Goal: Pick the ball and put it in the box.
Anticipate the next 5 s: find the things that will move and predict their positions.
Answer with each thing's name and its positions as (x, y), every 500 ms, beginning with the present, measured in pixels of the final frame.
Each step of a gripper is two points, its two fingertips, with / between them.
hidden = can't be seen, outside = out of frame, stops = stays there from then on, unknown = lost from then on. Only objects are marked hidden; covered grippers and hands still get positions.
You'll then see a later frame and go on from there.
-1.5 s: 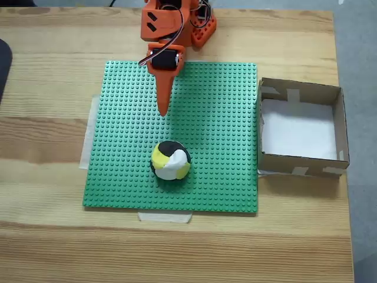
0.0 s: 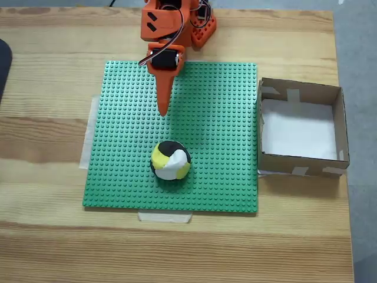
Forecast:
orange robot gripper: (163, 116)/(164, 113) (159, 117)/(161, 114) (156, 118)/(157, 115) (153, 119)/(154, 116) (157, 132)/(158, 130) (161, 146)/(162, 141) (160, 164)/(162, 141) (160, 178)/(164, 142) (164, 179)/(166, 144) (166, 174)/(167, 146) (167, 163)/(168, 145)

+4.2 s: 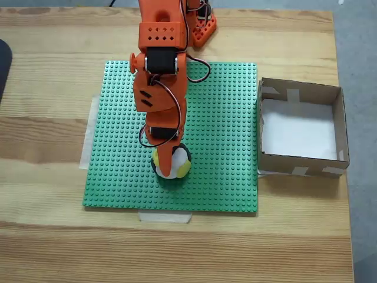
yellow, black and white ball: (171, 160) (171, 161) (170, 155) (180, 145) (214, 130) (258, 111) (288, 100) (296, 103) (304, 105) (307, 112) (307, 119)
orange robot gripper: (166, 176)/(167, 146) (167, 173)/(167, 147) (168, 157)/(168, 144) (178, 146)/(177, 134) (212, 132)/(209, 120) (257, 112)/(251, 103) (287, 101)/(279, 94) (295, 103)/(287, 97) (304, 106)/(295, 100) (307, 113)/(298, 106) (307, 121)/(299, 113)

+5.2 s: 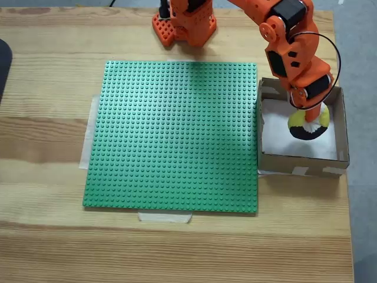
yellow, black and white ball: (309, 120) (307, 124) (306, 137) stops
orange robot gripper: (309, 121)/(300, 114) (311, 125)/(302, 115) (311, 118)/(301, 110) (295, 103)/(292, 101) (220, 108)/(219, 106) (168, 107)/(169, 105) (168, 107)/(169, 105) (168, 107)/(169, 104) (168, 111)/(169, 108) (168, 115)/(169, 113) (165, 115)/(166, 113)

